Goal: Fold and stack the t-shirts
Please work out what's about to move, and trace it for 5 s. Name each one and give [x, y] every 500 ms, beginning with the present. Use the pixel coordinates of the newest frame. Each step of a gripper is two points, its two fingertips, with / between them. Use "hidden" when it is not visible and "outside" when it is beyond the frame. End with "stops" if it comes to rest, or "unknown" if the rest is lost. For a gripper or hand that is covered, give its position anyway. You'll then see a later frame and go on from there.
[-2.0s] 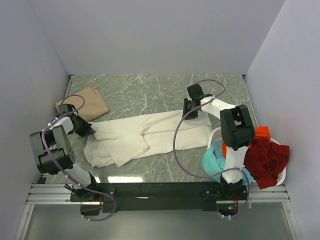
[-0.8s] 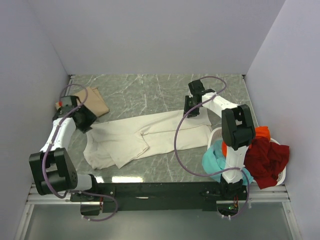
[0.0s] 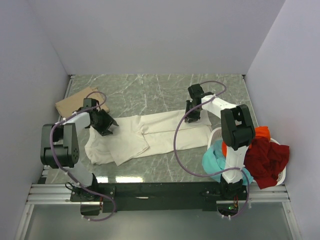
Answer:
cream white t-shirt: [146, 136] [150, 131] [157, 131] [162, 138] [162, 140] [162, 139] [161, 137] [160, 129] [157, 124] stops
robot's left gripper: [112, 133]/[118, 126] [124, 116]/[130, 111] [138, 100]/[146, 96] [160, 99]/[167, 97] [158, 99]/[167, 96] [149, 108]/[157, 105] [147, 105]/[155, 101] [147, 97]/[154, 92] [147, 90]/[153, 86] [141, 79]/[149, 75] [135, 136]/[145, 132]
robot's right gripper: [185, 121]/[189, 122] [184, 128]/[187, 128] [174, 143]/[177, 144] [169, 163]/[172, 163] [169, 160]/[172, 159] [169, 162]/[172, 161] [166, 168]/[169, 167] [158, 163]/[161, 162] [156, 155]/[159, 154] [172, 160]/[176, 159] [177, 169]/[182, 169]

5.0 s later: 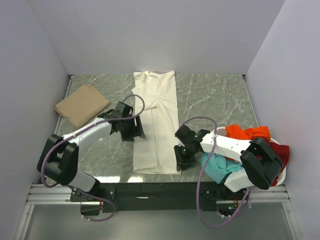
cream white t-shirt: [157, 124] [157, 124] [157, 124] [157, 124] [157, 123] [156, 120] [156, 114] [156, 108] [155, 104] stops
robot's left gripper: [134, 139]/[145, 136] [130, 162]/[141, 158] [132, 169]/[140, 166] [135, 170]/[137, 170] [135, 169]/[135, 169] [136, 161]/[136, 161] [135, 144]/[135, 144] [135, 122]/[135, 122] [135, 108]/[135, 108] [129, 109]/[138, 104] [130, 126]/[139, 121]
robot's right gripper: [177, 170]/[182, 169] [176, 173]/[181, 173] [176, 174]/[180, 174] [176, 174]/[179, 174] [178, 174]/[178, 174] [177, 165]/[177, 165] [175, 148]/[175, 148] [175, 124]/[175, 124] [172, 108]/[172, 108] [171, 106]/[178, 107] [177, 124]/[183, 125]

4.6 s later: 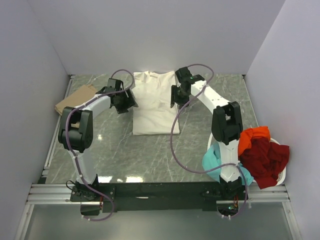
cream white t-shirt: [155, 104] [155, 104] [155, 104] [155, 104] [155, 104] [155, 104] [155, 108] [155, 124] [153, 139] [153, 145] [153, 145]
robot's left gripper: [129, 111]/[138, 106] [130, 129]/[139, 125] [130, 135]/[139, 131] [131, 136]/[139, 133] [132, 136]/[137, 134] [138, 132]/[138, 132] [134, 137]/[134, 137] [132, 156]/[132, 156] [123, 178]/[128, 175] [121, 178]/[132, 171] [124, 183]/[133, 177]
robot's right gripper: [171, 107]/[179, 108] [178, 128]/[183, 129] [177, 130]/[180, 131] [178, 132]/[179, 132] [177, 134]/[178, 134] [178, 134]/[178, 134] [181, 136]/[181, 136] [183, 153]/[183, 153] [183, 171]/[183, 171] [179, 170]/[187, 171] [180, 177]/[188, 177]

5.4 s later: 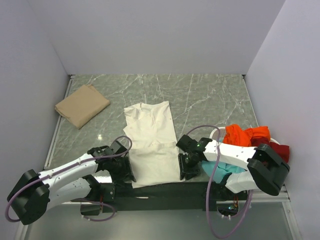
cream white t-shirt: [153, 145] [153, 145] [153, 145] [153, 143] [152, 132] [152, 129] [152, 125] [151, 122] [150, 118] stops
robot's left gripper: [126, 186]/[135, 181] [132, 187]/[137, 185] [136, 186]/[136, 186] [134, 181]/[134, 181] [133, 162]/[133, 162] [132, 142]/[132, 142] [130, 130]/[130, 130] [127, 119]/[127, 119] [123, 113]/[126, 111] [115, 107]/[125, 99] [123, 123]/[132, 115]
robot's right gripper: [181, 179]/[186, 179] [180, 179]/[184, 179] [182, 180]/[182, 180] [182, 174]/[182, 174] [184, 152]/[184, 152] [181, 130]/[181, 130] [175, 114]/[175, 114] [170, 103]/[170, 103] [166, 99]/[168, 99] [164, 90]/[173, 92] [158, 111]/[166, 112]

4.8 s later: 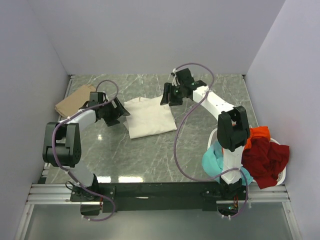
cream white t-shirt: [150, 116] [150, 116] [150, 116] [151, 116] [149, 115] [138, 111] [124, 105] [116, 99] [102, 95] [92, 93] [89, 95]
robot's left gripper: [120, 122]/[129, 114] [125, 125]/[134, 118] [128, 125]/[137, 118] [135, 122]/[140, 118] [136, 119]/[136, 119] [122, 111]/[122, 111] [109, 100]/[109, 100] [105, 94]/[105, 94] [94, 84]/[94, 84] [83, 83]/[83, 83] [78, 88]/[78, 88]
robot's right gripper: [161, 104]/[168, 105] [157, 114]/[164, 115] [158, 120]/[165, 121] [157, 121]/[164, 121] [157, 123]/[164, 123] [160, 127]/[167, 127] [161, 128]/[168, 128] [161, 129]/[168, 129] [161, 129]/[168, 129] [160, 131]/[167, 131] [156, 134]/[163, 134]

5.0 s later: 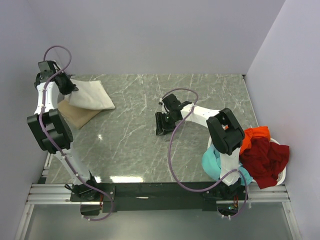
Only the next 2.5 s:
cream white t-shirt: [89, 95] [86, 99] [82, 104] stops
robot's left gripper: [77, 89]/[77, 89] [67, 99]/[69, 98] [54, 101]/[67, 90] [99, 107]/[114, 101] [116, 119]/[132, 114] unknown
robot's right gripper: [156, 134]/[163, 134] [156, 135]/[163, 134] [158, 137]/[167, 136] [166, 130]/[174, 129] [177, 125]/[186, 125] unknown

